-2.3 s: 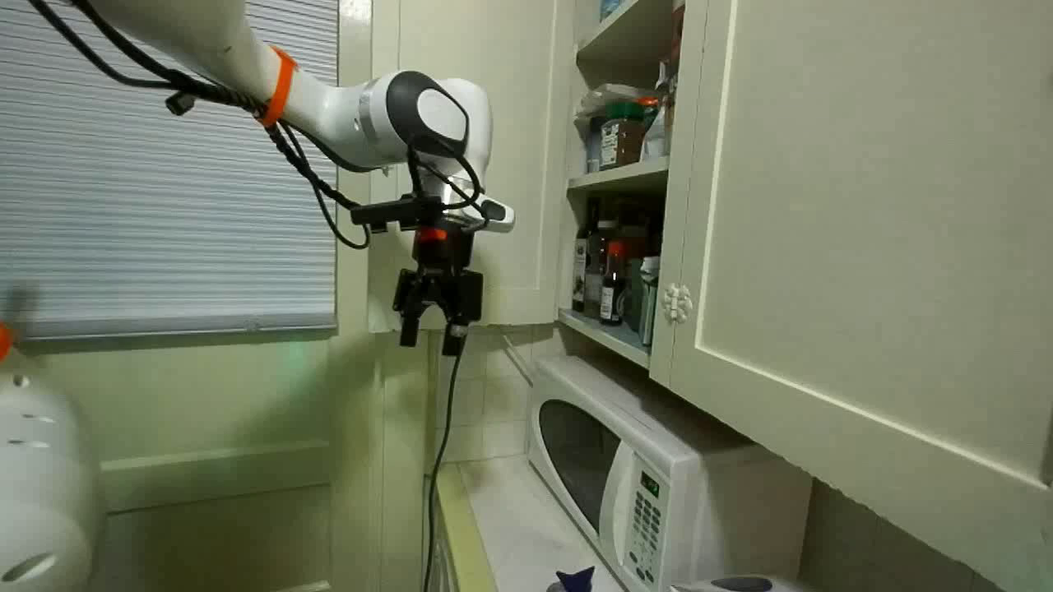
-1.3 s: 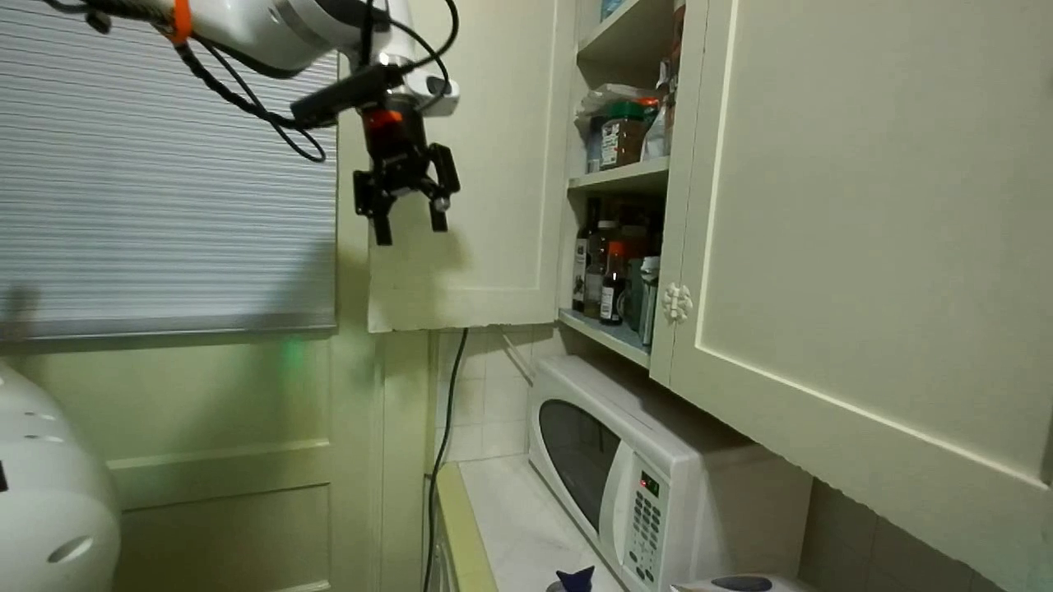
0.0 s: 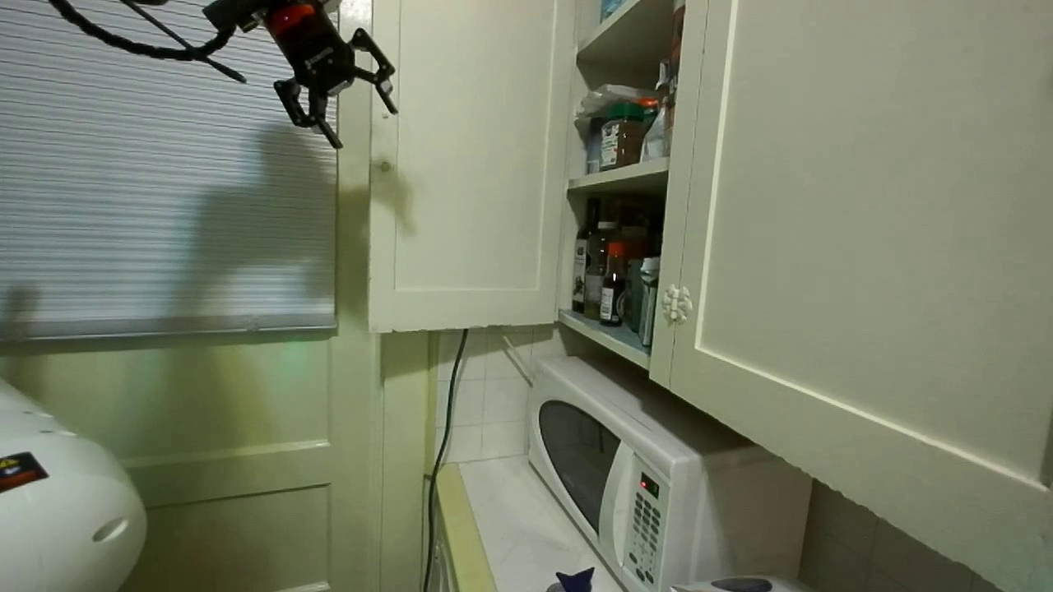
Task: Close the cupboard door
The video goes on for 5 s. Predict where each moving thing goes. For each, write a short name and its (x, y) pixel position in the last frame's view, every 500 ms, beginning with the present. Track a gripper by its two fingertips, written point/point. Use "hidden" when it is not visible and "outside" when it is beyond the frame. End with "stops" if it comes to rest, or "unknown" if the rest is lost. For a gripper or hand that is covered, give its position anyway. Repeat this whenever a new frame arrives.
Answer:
cream cupboard door with green glass knob: (467, 161) (467, 161) (467, 161) (467, 161) (468, 162) (470, 163) (476, 163) (492, 165) (517, 166) (530, 167) (544, 169)
gripper: (396, 118)/(344, 151) (358, 45)/(317, 84) (355, 39)/(340, 59) (373, 50)/(373, 51) (393, 41)/(393, 41) (402, 31)/(402, 31) (417, 19)/(417, 19) (455, 10)/(455, 11) outside outside outside

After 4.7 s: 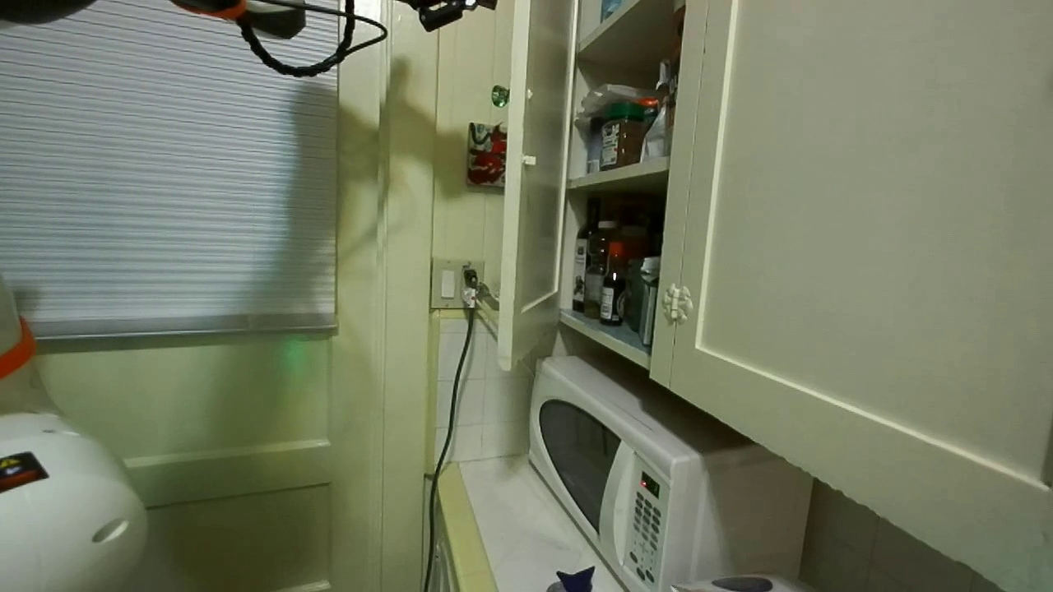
cream cupboard door with green glass knob: (536, 168) (551, 169) (573, 171) (588, 171) (601, 171) (609, 171) stops
gripper: outside outside outside outside (644, 1)/(644, 2) (660, 22)/(660, 23) (668, 34)/(668, 35) (672, 35)/(672, 36) (673, 36)/(673, 37) (626, 16)/(611, 34) outside/(407, 43)

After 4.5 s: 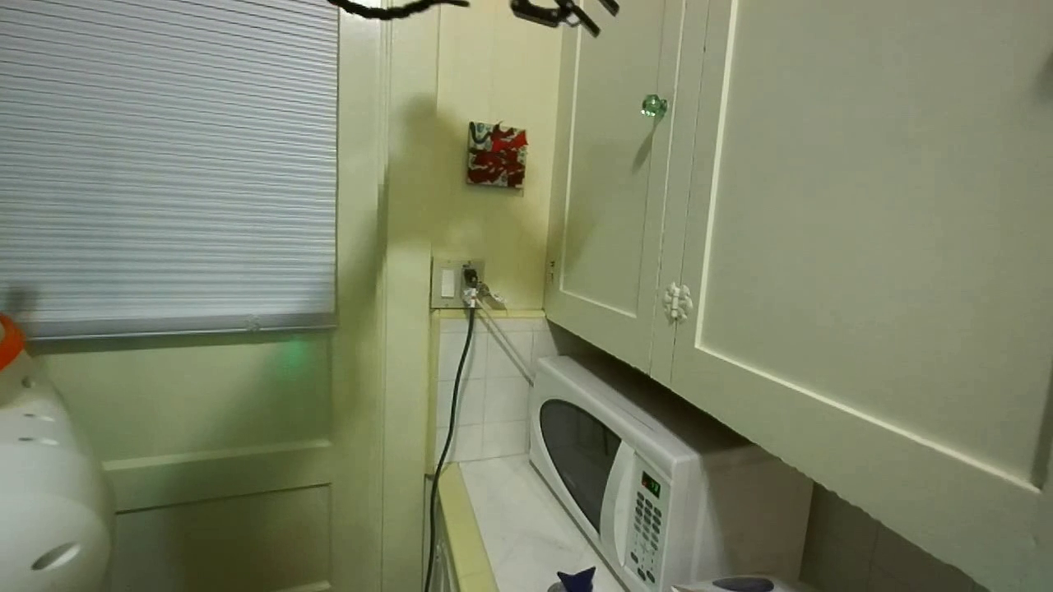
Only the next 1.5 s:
gripper: (619, 11)/(602, 31) (463, 1)/(393, 49) (376, 170)/(305, 206) (451, 364)/(388, 381)

